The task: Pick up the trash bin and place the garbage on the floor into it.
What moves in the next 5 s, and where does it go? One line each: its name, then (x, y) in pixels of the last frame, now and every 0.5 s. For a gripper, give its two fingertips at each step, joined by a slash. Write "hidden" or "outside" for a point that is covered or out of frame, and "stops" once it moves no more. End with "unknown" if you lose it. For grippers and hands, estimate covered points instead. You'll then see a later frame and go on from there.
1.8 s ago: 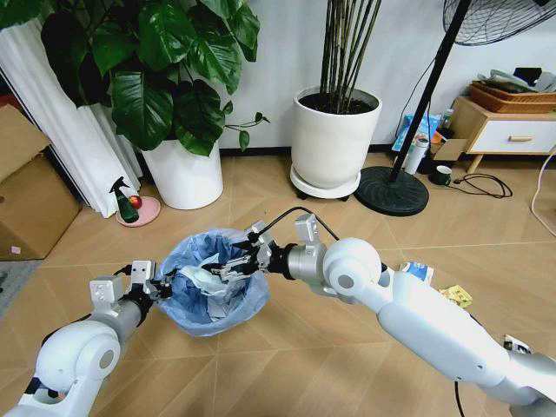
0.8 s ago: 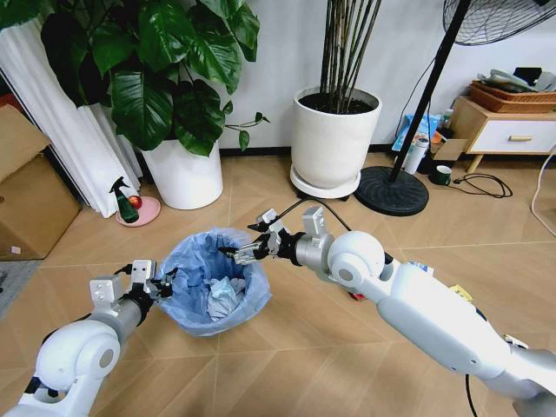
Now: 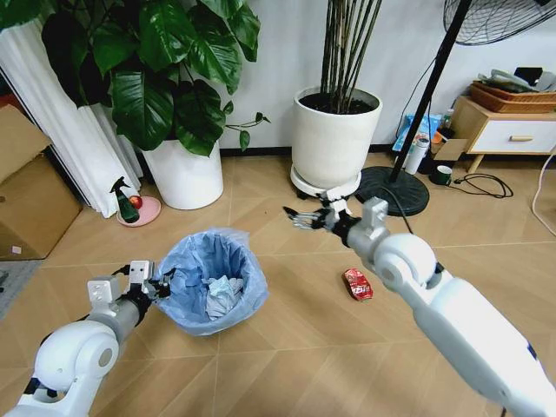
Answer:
crushed red cola can: (357, 284) (357, 284) (357, 284) (357, 284) (357, 284) (357, 284) (357, 283) (358, 282) (361, 279) (356, 256) (325, 211)
robot's right gripper: (314, 195)/(287, 207) (372, 217)/(341, 225) (398, 246)/(368, 248) (384, 290)/(358, 282) (383, 299)/(358, 289) (380, 300)/(356, 290) (374, 299)/(356, 292) (368, 297)/(363, 295) (364, 295)/(364, 295) (366, 278)/(366, 278) (335, 231)/(335, 231)

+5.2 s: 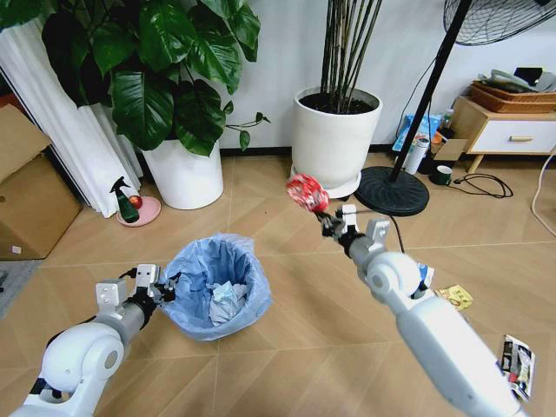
crushed red cola can: (308, 193) (237, 208) (205, 229) (207, 278) (209, 304) stops
black and white snack wrapper: (517, 367) (517, 367) (517, 367) (517, 367) (517, 367) (517, 367) (517, 367) (517, 367) (517, 367) (516, 367) (494, 361)
robot's right gripper: (318, 213)/(318, 213) (257, 204)/(256, 204) (227, 251)/(226, 252) (238, 254)/(232, 259) (246, 243)/(226, 259) (280, 216)/(252, 230) (343, 221)/(313, 227) (383, 243)/(350, 243) (412, 258)/(377, 255) (420, 257)/(384, 253) (417, 258)/(382, 254)

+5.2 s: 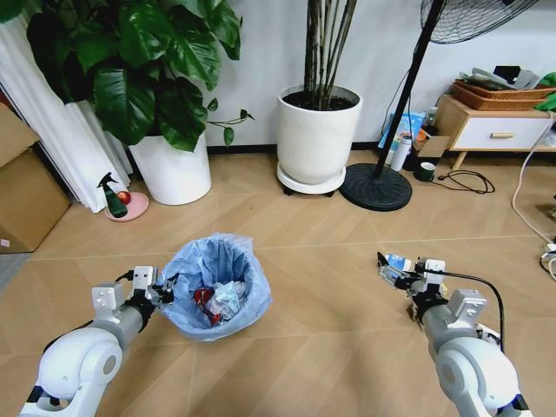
black and white snack wrapper: (483, 358) (435, 358) (393, 358) (381, 359) stops
crumpled brown paper: (426, 319) (381, 319) (341, 320) (329, 320) stops
robot's right gripper: (416, 258)/(381, 254) (415, 257)/(380, 253) (413, 260)/(378, 255) (422, 272)/(387, 269) (437, 294)/(404, 299) (441, 323)/(411, 332) (425, 334)/(399, 346) (407, 335)/(386, 351) (393, 339)/(370, 350) (392, 340)/(369, 349) (389, 340)/(371, 346)

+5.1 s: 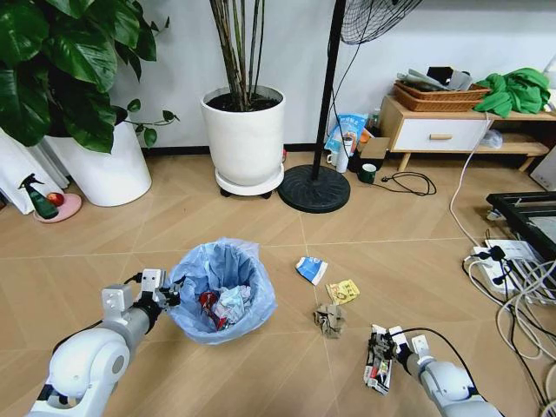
trash bin with blue liner: (222, 291) (221, 290) (221, 290) (221, 290) (222, 291) (228, 290) (233, 288) (237, 285) (236, 283) stops
light blue face mask: (231, 301) (231, 300) (230, 300) (231, 300) (232, 300) (238, 300) (244, 298) (247, 295) stops
crushed red cola can: (213, 309) (212, 309) (212, 308) (213, 308) (214, 308) (220, 308) (226, 306) (230, 304) (231, 302) stops
black and white snack wrapper: (380, 359) (389, 363) (395, 357) (389, 314) (364, 250) (302, 215) (255, 219) (229, 235) (230, 237) (238, 237) (245, 236)
robot's left gripper: (184, 279)/(184, 279) (183, 278)/(183, 278) (183, 278)/(183, 278) (184, 278)/(184, 278) (184, 278)/(184, 278) (192, 277)/(192, 277) (197, 276)/(197, 276) (203, 273)/(203, 273) (201, 272)/(201, 272) stops
robot's right gripper: (388, 341)/(372, 346) (386, 342)/(380, 344) (383, 337)/(383, 337) (381, 293)/(380, 293) (354, 222)/(354, 222) (303, 176)/(303, 176) (214, 190)/(214, 190) (214, 210)/(209, 215) (224, 204)/(206, 222) (231, 206)/(207, 233) (234, 208)/(211, 237)

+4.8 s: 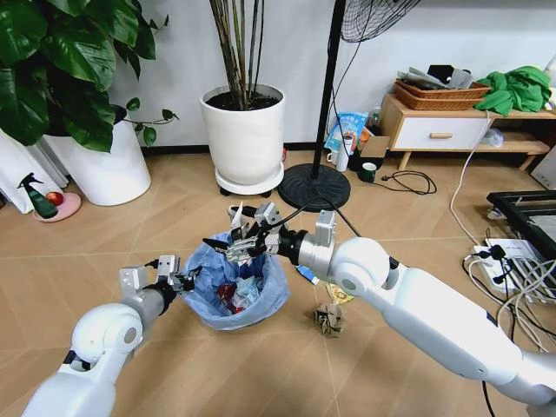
light blue face mask: (246, 291) (246, 290) (246, 291) (246, 292) (246, 291) (244, 292) (244, 291) (245, 292) (242, 291) (239, 289) (234, 288)
black and white snack wrapper: (242, 236) (248, 235) (252, 235) (257, 239) (259, 235) (249, 236) (247, 239) (257, 248) (241, 273) (226, 298) (221, 297)
robot's right gripper: (231, 211)/(208, 239) (236, 208)/(213, 236) (252, 207)/(231, 234) (259, 216)/(241, 247) (260, 208)/(244, 242) (243, 210)/(224, 243) (236, 214)/(217, 247) (250, 223)/(231, 254) (266, 225)/(250, 258) (263, 205)/(244, 235) (333, 197)/(305, 205)

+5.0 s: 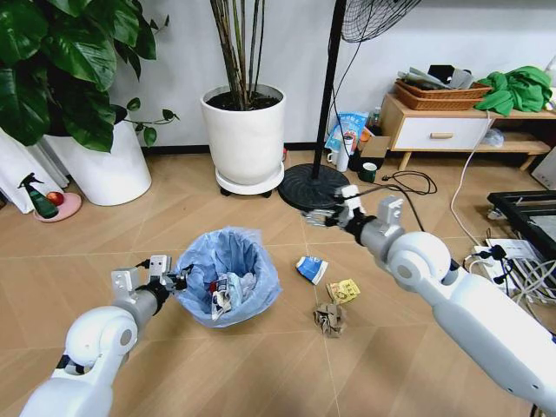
crumpled brown paper: (329, 320) (329, 320) (329, 320) (329, 320) (323, 319) (315, 318) (314, 317) (314, 318) (316, 318) (319, 308) (320, 284)
robot's right gripper: (333, 197)/(305, 205) (375, 235)/(347, 238) (376, 276)/(353, 284) (366, 288)/(347, 301) (348, 300)/(332, 316) (333, 299)/(317, 317) (316, 297)/(302, 316) (308, 303)/(295, 320) (305, 308)/(300, 315) (306, 311)/(306, 311) (310, 286)/(310, 286)

